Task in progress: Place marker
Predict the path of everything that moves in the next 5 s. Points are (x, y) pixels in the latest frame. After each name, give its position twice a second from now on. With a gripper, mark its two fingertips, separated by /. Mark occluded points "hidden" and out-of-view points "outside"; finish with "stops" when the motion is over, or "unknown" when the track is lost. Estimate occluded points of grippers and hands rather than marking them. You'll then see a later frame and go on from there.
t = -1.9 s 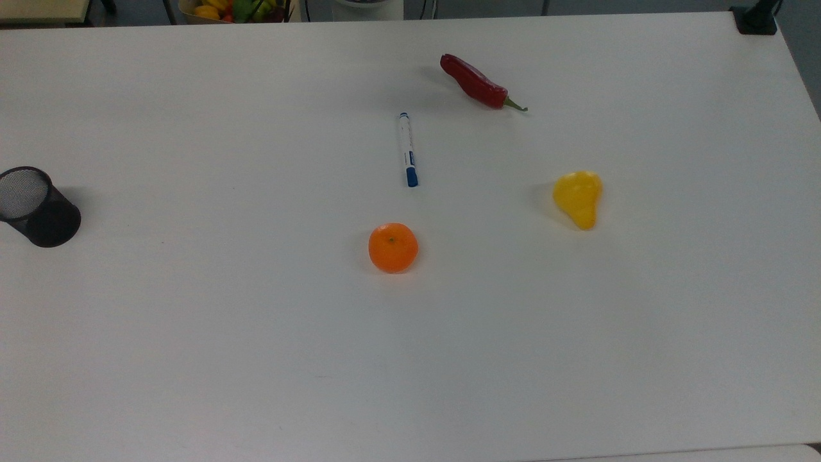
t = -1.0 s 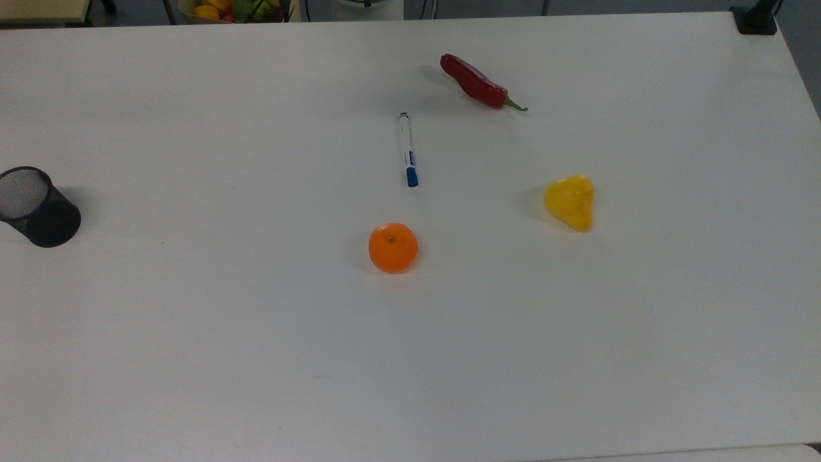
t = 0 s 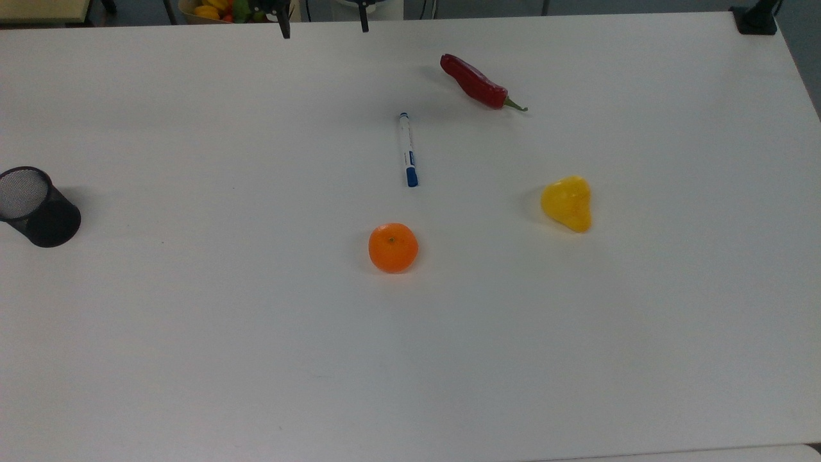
white marker with blue cap: (408, 150) (408, 150) (408, 150) (408, 150) (408, 150) (408, 150) (406, 151) (403, 152) (384, 141) (355, 125) (307, 119)
gripper: (291, 36)/(361, 30) (303, 85)/(363, 72) (322, 113)/(376, 97) (332, 143)/(381, 128) (363, 161)/(411, 148) (384, 170)/(427, 159) (403, 171)/(413, 169) (404, 172)/(412, 170) (382, 156)/(391, 154) (353, 138)/(364, 136) (303, 129)/(314, 129)

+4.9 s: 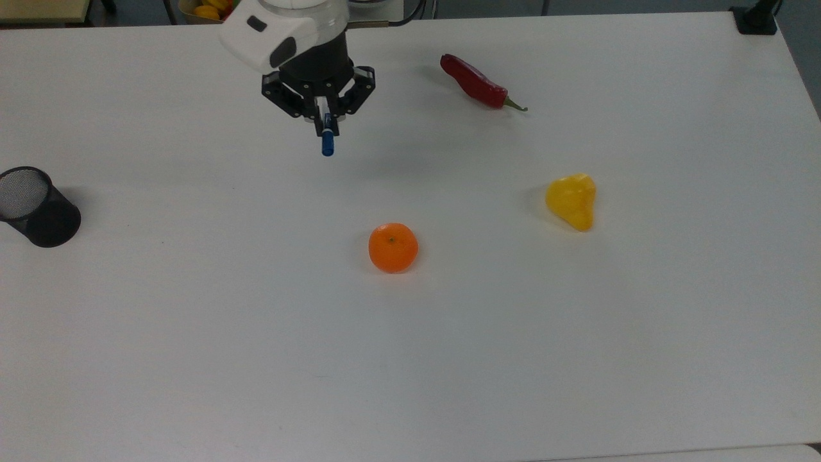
white marker with blue cap: (326, 119) (256, 118) (153, 132) (61, 139) (10, 137) (2, 150) (3, 177) (7, 199) (18, 210) stops
gripper: (321, 131)/(333, 130) (247, 135)/(259, 135) (137, 147)/(149, 149) (45, 147)/(57, 151) outside outside outside outside outside outside/(14, 221) outside

